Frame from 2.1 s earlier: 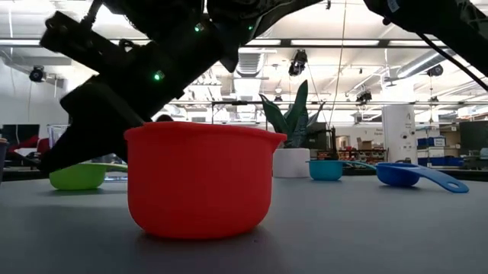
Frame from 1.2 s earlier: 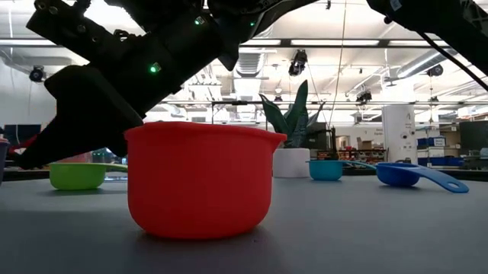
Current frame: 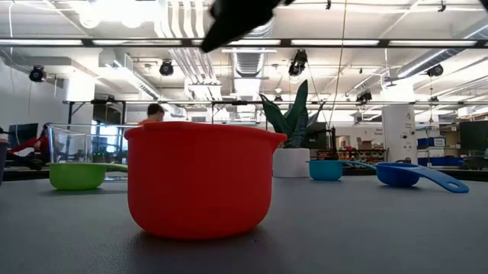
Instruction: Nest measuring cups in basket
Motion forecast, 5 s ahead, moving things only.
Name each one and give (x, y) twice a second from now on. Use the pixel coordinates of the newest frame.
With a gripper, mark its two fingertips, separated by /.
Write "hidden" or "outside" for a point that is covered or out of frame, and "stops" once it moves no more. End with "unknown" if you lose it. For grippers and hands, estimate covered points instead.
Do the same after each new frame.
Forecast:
right gripper: (204, 53)/(201, 49) (257, 43)/(254, 39) (285, 58)/(282, 54) (300, 112)/(297, 109) (279, 99)/(275, 96) (260, 74)/(256, 71) (251, 78)/(242, 60) (245, 89)/(230, 53) (207, 95)/(192, 54) (160, 100)/(147, 56) (162, 121)/(136, 87)

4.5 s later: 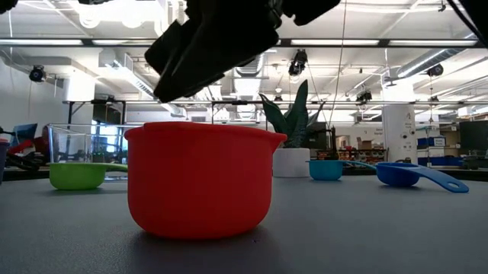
red measuring cup: (203, 180) (203, 180) (201, 176) (196, 167) (170, 152) (137, 136) (112, 110) (79, 85) (59, 68) (47, 58) (34, 56)
right gripper: (160, 100)/(147, 56) (162, 121)/(136, 87) (164, 131)/(133, 107) (166, 124)/(141, 111) (163, 124)/(150, 116) (151, 123)/(145, 118) (131, 102)/(128, 105) (106, 83)/(104, 91) (88, 68)/(88, 79) (75, 58)/(78, 68) (53, 52)/(58, 62)

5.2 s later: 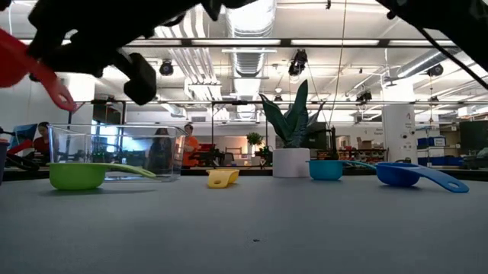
red measuring cup: (27, 68) (29, 88) (27, 104) (26, 111) (24, 116) (24, 112) (23, 105) (24, 108) (24, 118) (23, 128) (24, 136)
right gripper: (30, 55)/(35, 68) (34, 75)/(41, 84) (21, 87)/(32, 94) (14, 91)/(26, 99) (9, 93)/(23, 102) (7, 89)/(20, 98) (2, 81)/(16, 90) (1, 81)/(15, 90) (1, 83)/(16, 94) (0, 85)/(16, 98) (28, 91)/(37, 97)

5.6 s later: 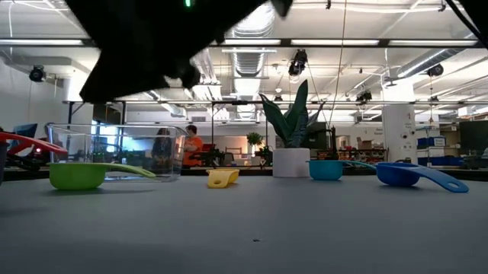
red measuring cup: (27, 142) (27, 142) (27, 142) (27, 142) (25, 142) (23, 142) (18, 142) (13, 142) (11, 141) (4, 139) hidden
right gripper: (85, 101)/(80, 94) (101, 112)/(96, 105) (90, 139)/(82, 129) (77, 154)/(66, 143) (71, 152)/(60, 143) (62, 148)/(52, 140) (47, 144)/(38, 136) (37, 146)/(27, 138) (40, 157)/(31, 148) (36, 164)/(28, 155) (7, 145)/(5, 136)

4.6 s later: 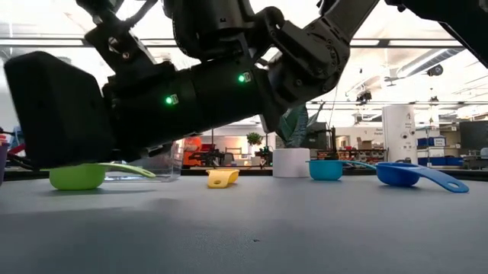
right gripper: (35, 166)/(27, 157) (0, 140)/(0, 131) (87, 113)/(81, 105) (148, 101)/(143, 94) (197, 92)/(193, 84) (196, 92)/(192, 84) (196, 92)/(192, 84) (185, 85)/(181, 78) (120, 96)/(116, 89) (18, 143)/(15, 135) (0, 153)/(0, 146)
left gripper: outside outside (67, 30)/(91, 18) (41, 88)/(62, 83) (18, 135)/(35, 134) (7, 135)/(17, 133) (0, 126)/(2, 125) outside outside outside outside

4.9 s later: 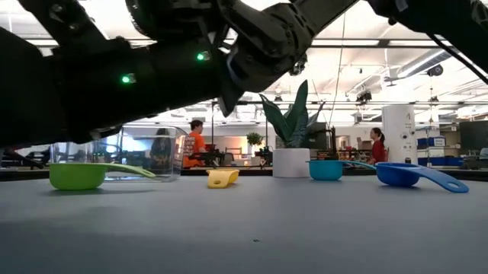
right gripper: (0, 151)/(0, 143) (0, 164)/(0, 156) (0, 163)/(0, 154) (25, 103)/(23, 93) (151, 48)/(144, 38) (275, 81)/(271, 76) (341, 124)/(338, 121) (345, 138)/(341, 135) (348, 152)/(344, 149) (351, 167)/(345, 164) (350, 172)/(346, 170)
left gripper: outside outside outside outside outside (144, 18)/(149, 13) (153, 28)/(159, 24) stops

